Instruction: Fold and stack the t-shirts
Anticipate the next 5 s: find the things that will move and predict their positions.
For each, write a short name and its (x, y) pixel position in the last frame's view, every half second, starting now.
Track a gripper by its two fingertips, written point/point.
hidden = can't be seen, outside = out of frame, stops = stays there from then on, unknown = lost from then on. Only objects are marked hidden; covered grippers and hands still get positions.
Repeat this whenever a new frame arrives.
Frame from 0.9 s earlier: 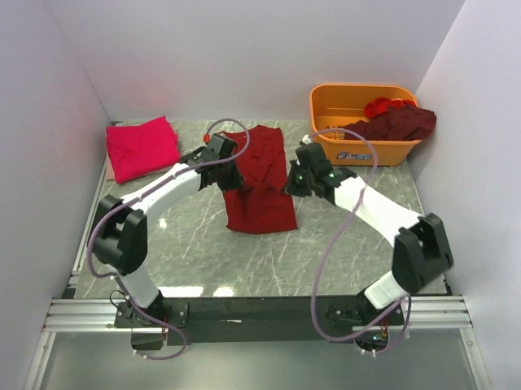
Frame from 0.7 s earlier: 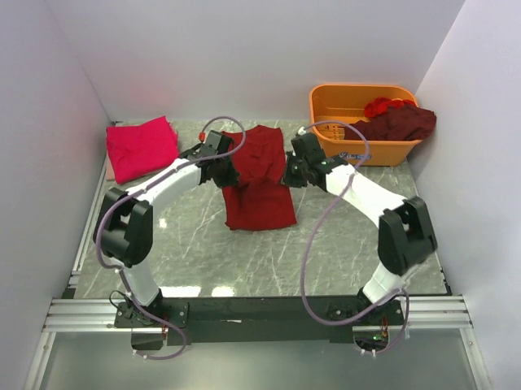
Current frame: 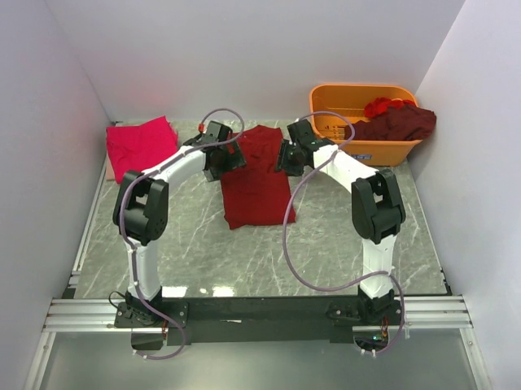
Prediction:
dark red t-shirt: (255, 176) (255, 176) (255, 176) (255, 176) (254, 190) (253, 197) (251, 185) (248, 176) (247, 175) (248, 175) (241, 173)
robot's left gripper: (222, 178)/(244, 167) (212, 215)/(235, 204) (227, 224)/(236, 220) (233, 228)/(234, 227) (227, 241)/(227, 241) (225, 237)/(225, 237) (217, 180)/(217, 180) (211, 158)/(218, 154) (202, 170)/(223, 158) (213, 181)/(224, 176) (215, 173)/(215, 173)
robot's right gripper: (275, 172)/(285, 174) (286, 206)/(297, 208) (288, 211)/(297, 214) (288, 215)/(291, 216) (296, 232)/(296, 232) (298, 227)/(298, 227) (282, 169)/(282, 169) (269, 139)/(274, 141) (261, 142)/(278, 145) (276, 170)/(295, 171) (302, 184)/(324, 185)

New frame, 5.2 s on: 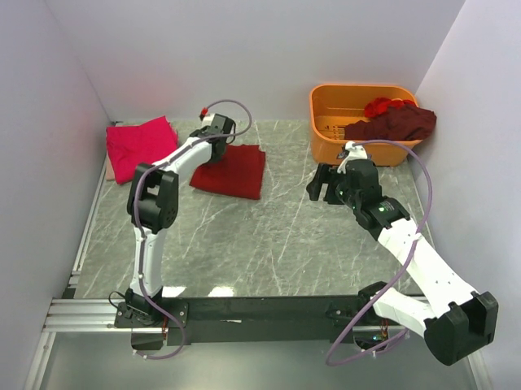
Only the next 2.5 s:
dark red t-shirt: (230, 171) (190, 146) (165, 125) (156, 124) (151, 144) (151, 145)
robot's left gripper: (202, 160)/(202, 160) (178, 124)/(178, 124) (158, 101)/(158, 101) (141, 96)/(141, 96) (94, 128)/(120, 124) (133, 134)/(159, 118)

